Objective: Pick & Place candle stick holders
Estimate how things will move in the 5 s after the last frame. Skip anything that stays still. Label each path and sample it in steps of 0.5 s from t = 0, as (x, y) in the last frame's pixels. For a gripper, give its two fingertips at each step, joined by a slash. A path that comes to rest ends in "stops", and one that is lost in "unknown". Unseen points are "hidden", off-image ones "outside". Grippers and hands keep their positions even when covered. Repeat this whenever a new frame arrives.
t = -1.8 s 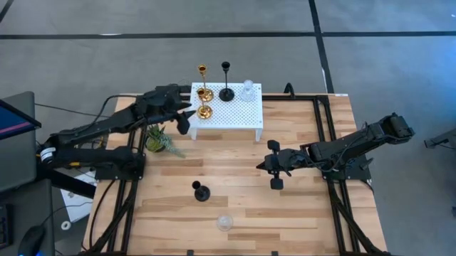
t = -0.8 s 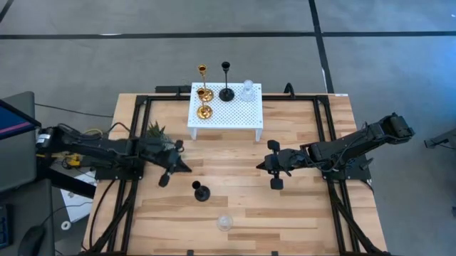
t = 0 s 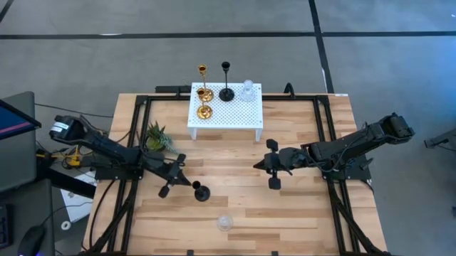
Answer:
short black candlestick holder: (201, 191) (201, 191) (201, 191) (201, 191) (201, 191) (201, 191) (204, 186) (206, 176) (217, 165) (223, 159) (227, 157)
robot's left gripper: (191, 185)/(191, 185) (198, 186)/(198, 187) (198, 191)/(196, 195) (201, 188)/(196, 196) (205, 188)/(202, 196) (205, 191)/(203, 194) (207, 189)/(207, 189) (209, 178)/(209, 179) (222, 170)/(222, 171) (228, 157)/(228, 157) (234, 158)/(234, 159)
robot's right gripper: (254, 167)/(254, 167) (253, 167)/(253, 167) (253, 167)/(253, 167) (253, 167)/(253, 167) (253, 167)/(253, 167) (253, 167)/(253, 167) (253, 167)/(253, 167) (252, 168)/(252, 168) (247, 161)/(247, 161) (243, 154)/(243, 149) (229, 157)/(228, 149)

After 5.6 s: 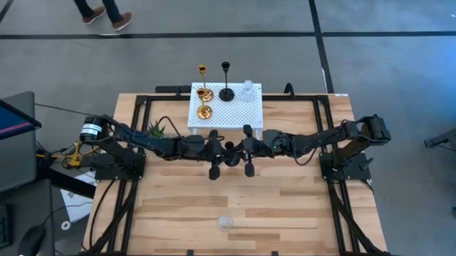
short black candlestick holder: (231, 155) (237, 151) (235, 133) (226, 118) (225, 109) stops
robot's left gripper: (234, 155)/(234, 157) (222, 153)/(222, 155) (206, 153)/(206, 153) (201, 157)/(201, 157) stops
robot's right gripper: (226, 152)/(226, 151) (231, 147)/(231, 147) (233, 128)/(233, 128) (221, 113)/(221, 113) (220, 102)/(220, 102) (221, 99)/(221, 99) (220, 102)/(220, 102) (220, 103)/(221, 101) (223, 102)/(224, 99) (231, 102)/(231, 99) (236, 113)/(236, 111)

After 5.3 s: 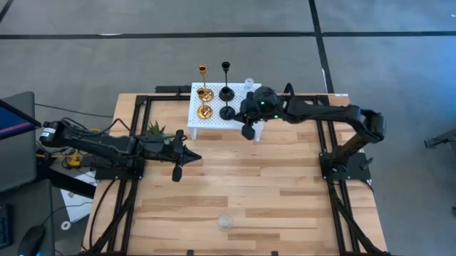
robot's right gripper: (232, 117)/(233, 117) (234, 113)/(234, 113) (234, 112)/(234, 112) (233, 111)/(233, 111) (233, 110)/(233, 110) (232, 109)/(232, 109) (229, 106)/(229, 106) (227, 106)/(227, 106) (227, 106)/(227, 106) (228, 119)/(228, 119) (240, 122)/(240, 122)

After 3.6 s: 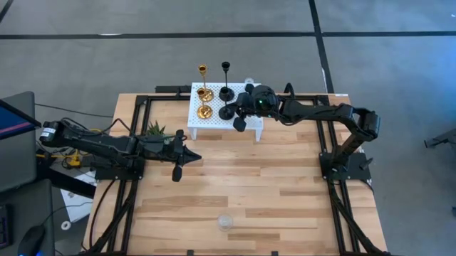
robot's left gripper: (201, 157)/(201, 157) (201, 157)/(201, 157) (201, 157)/(201, 157) (201, 157)/(201, 157) (201, 157)/(201, 157) (201, 157)/(201, 157) (201, 157)/(201, 157) (203, 160)/(203, 160) (203, 166)/(203, 166) stops
robot's right gripper: (227, 106)/(227, 106) (227, 108)/(227, 108) (228, 121)/(228, 121) (242, 124)/(242, 124) (260, 140)/(260, 140) (262, 157)/(262, 157) (266, 175)/(266, 175) (267, 174)/(267, 174) (258, 182)/(258, 182) (239, 205)/(239, 205) (232, 211)/(232, 211)

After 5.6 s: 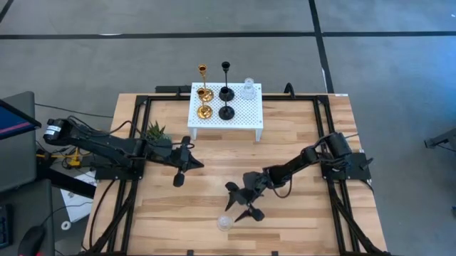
short clear glass candle holder: (224, 223) (224, 223) (224, 223) (226, 221) (230, 215) (234, 200) (238, 184) (241, 178) (242, 174) stops
robot's left gripper: (203, 166)/(203, 166) (199, 188)/(199, 189) (205, 217)/(205, 217) (217, 230)/(217, 230) (231, 224)/(231, 224) (237, 211)/(237, 211) (243, 187)/(243, 187) (239, 190)/(239, 190) (216, 187)/(216, 188) stops
robot's right gripper: (235, 222)/(226, 212) (233, 208)/(229, 202) (229, 196)/(229, 196) (225, 186)/(225, 186) (226, 182)/(226, 182) (236, 169)/(236, 169) (247, 164)/(247, 164) (259, 173)/(259, 173) (254, 176)/(254, 176) (256, 178)/(256, 178) (250, 178)/(250, 170)

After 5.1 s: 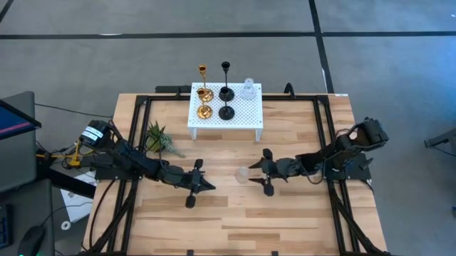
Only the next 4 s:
short clear glass candle holder: (242, 174) (242, 174) (243, 172) (245, 161) (247, 150) (247, 129) (245, 109) (245, 104) (247, 103)
robot's right gripper: (249, 179)/(249, 169) (238, 180)/(239, 167) (234, 180)/(235, 169) (236, 176)/(236, 170) (242, 163)/(242, 157) (238, 130)/(239, 125) (236, 110)/(237, 106) (236, 105)/(238, 101) (240, 103)/(242, 99)

